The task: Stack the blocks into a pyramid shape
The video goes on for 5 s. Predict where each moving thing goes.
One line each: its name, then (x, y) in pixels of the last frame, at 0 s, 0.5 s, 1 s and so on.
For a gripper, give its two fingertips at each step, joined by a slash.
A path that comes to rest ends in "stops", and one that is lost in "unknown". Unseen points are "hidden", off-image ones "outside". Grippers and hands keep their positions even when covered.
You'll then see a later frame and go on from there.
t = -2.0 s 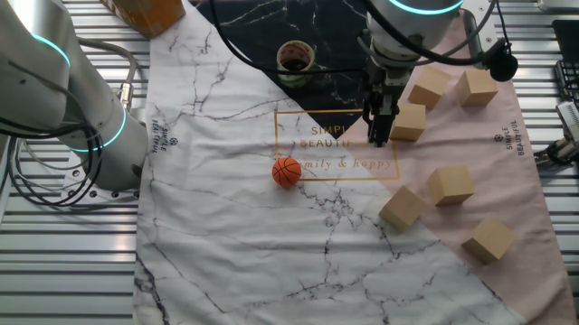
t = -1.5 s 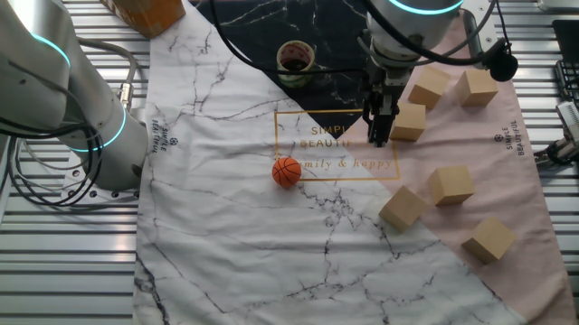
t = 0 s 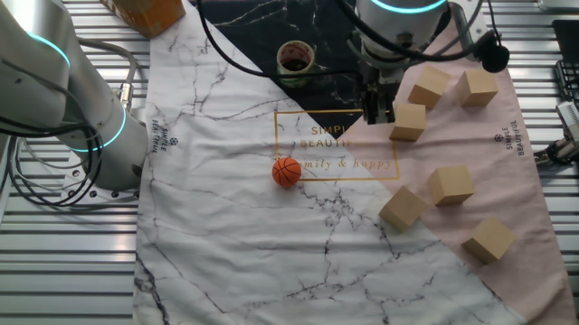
gripper: (367, 117)/(368, 117) (368, 117)/(368, 117) (368, 116)/(368, 116) (368, 116)/(368, 116) (369, 116)/(369, 116) (372, 124)/(372, 124) (405, 167)/(405, 167) (455, 196)/(455, 196) (473, 206)/(473, 206) (480, 206)/(480, 206) (478, 206)/(478, 206)

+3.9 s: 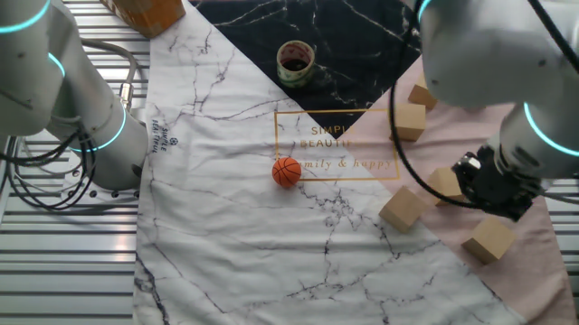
gripper: (470, 205)/(470, 205) (480, 207)/(480, 207) (478, 206)/(478, 206) (479, 207)/(479, 207) (479, 207)/(479, 207) (478, 206)/(478, 206) (480, 205)/(480, 205) (490, 217)/(490, 217) (495, 228)/(495, 228) stops

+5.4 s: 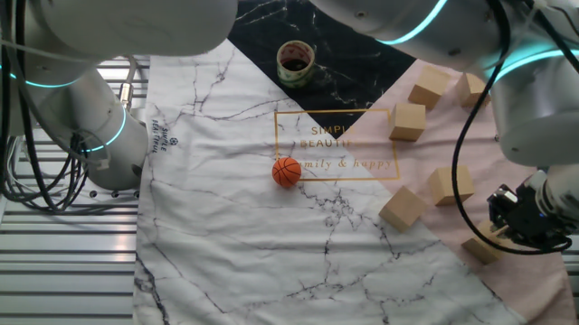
gripper: (496, 232)/(496, 233) (491, 226)/(501, 237) (482, 216)/(518, 253) (479, 217)/(519, 258) (470, 220)/(510, 260) (470, 220)/(509, 259) (470, 221)/(509, 260) (471, 223)/(507, 260) (475, 230)/(498, 254) (475, 228)/(498, 251) (472, 223)/(496, 245)

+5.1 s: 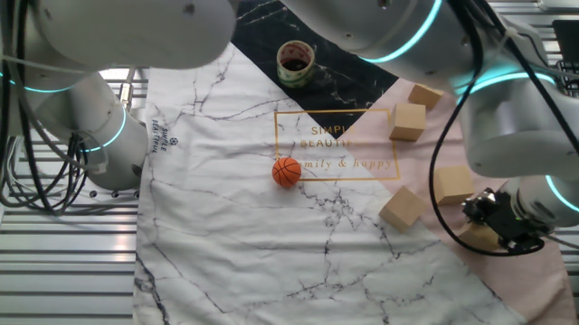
wooden cube block: (481, 232) (472, 228) (467, 229) (462, 228) (458, 225) (458, 222) (458, 220) (459, 216) (458, 212) (458, 209) (459, 207)
gripper: (468, 222)/(494, 244) (456, 223)/(485, 238) (450, 224)/(480, 233) (441, 224)/(472, 232) (440, 223)/(470, 231) (439, 221)/(469, 228) (440, 219)/(470, 226) (441, 216)/(471, 223) (441, 212)/(470, 219) (440, 209)/(470, 216) (441, 207)/(471, 213)

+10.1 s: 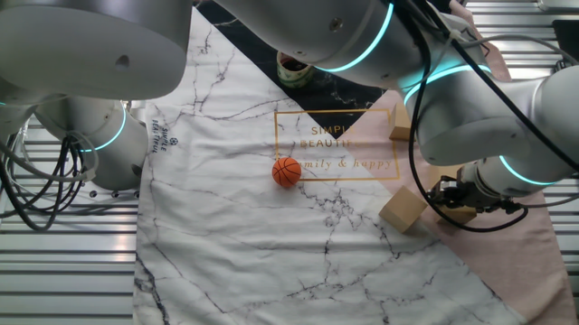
gripper: (438, 205)/(467, 210) (438, 205)/(468, 209) (438, 205)/(468, 209) (439, 205)/(468, 209) (439, 205)/(468, 209) (435, 203)/(473, 209) (435, 203)/(474, 209) (435, 202)/(474, 209) (438, 200)/(478, 208) (443, 199)/(483, 208) (439, 200)/(480, 212)

